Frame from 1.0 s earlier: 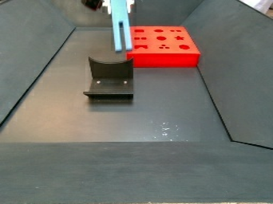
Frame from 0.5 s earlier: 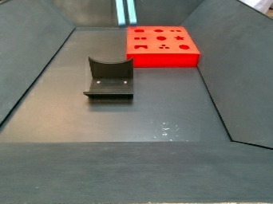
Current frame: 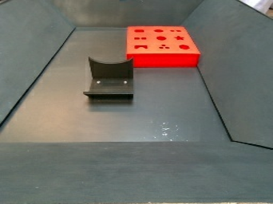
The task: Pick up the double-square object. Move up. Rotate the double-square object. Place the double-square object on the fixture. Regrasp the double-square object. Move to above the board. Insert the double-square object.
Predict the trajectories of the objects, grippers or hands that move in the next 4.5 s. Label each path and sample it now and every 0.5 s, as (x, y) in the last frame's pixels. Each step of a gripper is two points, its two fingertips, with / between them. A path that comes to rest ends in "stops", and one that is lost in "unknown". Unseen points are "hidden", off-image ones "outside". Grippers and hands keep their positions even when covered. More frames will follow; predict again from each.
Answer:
light blue double-square peg: hidden hidden hidden hidden hidden (134, 4) (136, 11) (140, 17) (142, 20) (140, 23)
gripper: outside outside outside outside outside outside outside (134, 3)/(146, 3) (137, 9)/(148, 9) (132, 17)/(143, 18)

